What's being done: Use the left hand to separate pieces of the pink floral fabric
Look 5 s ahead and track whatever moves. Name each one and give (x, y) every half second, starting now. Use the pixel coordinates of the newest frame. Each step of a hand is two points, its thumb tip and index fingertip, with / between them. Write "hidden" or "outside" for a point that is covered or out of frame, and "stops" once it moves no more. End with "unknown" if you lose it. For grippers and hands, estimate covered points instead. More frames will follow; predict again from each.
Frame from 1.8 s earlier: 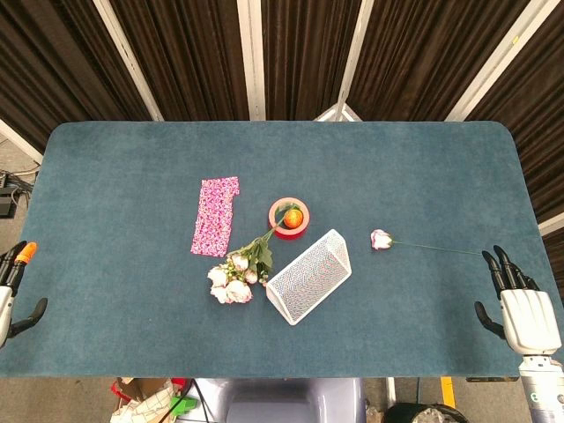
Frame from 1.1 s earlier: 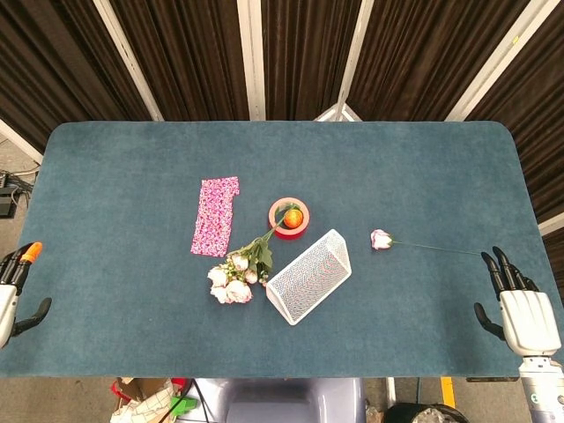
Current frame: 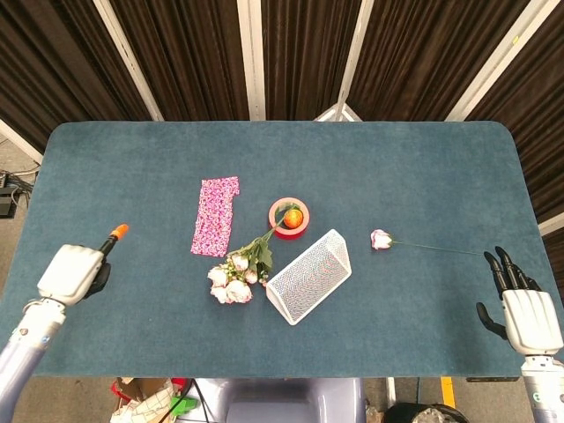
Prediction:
pink floral fabric piece: (209, 244) (209, 244) (209, 244) (209, 244) (209, 244) (207, 244) (204, 251) (204, 267) (197, 283) (196, 286) (196, 287)
left robot hand: (107, 264)/(125, 226) (151, 261)/(170, 230) (168, 264)/(185, 235) (184, 267)/(199, 239) (193, 267)/(208, 241) (193, 270)/(208, 241) (188, 278)/(204, 249) (186, 294)/(205, 265) (180, 308)/(199, 280) (180, 302)/(200, 271) (182, 284)/(202, 252)

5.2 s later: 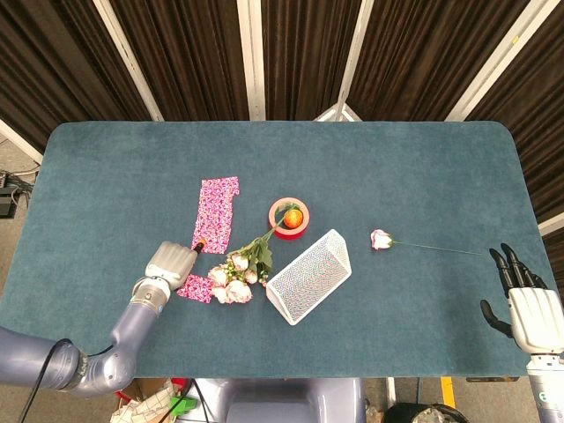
pink floral fabric piece: (210, 241) (210, 241) (210, 241) (200, 240) (179, 239) (171, 239) (171, 239) (170, 238) (160, 236) (140, 237) (130, 238)
left robot hand: (184, 273)/(204, 241) (197, 270)/(211, 242) (196, 270)/(207, 242) (185, 271)/(196, 244) (160, 271)/(171, 242) (138, 269)/(149, 242) (136, 265)/(149, 233) (152, 268)/(165, 238) (149, 269)/(162, 239) (130, 271)/(142, 240) (132, 269)/(145, 234)

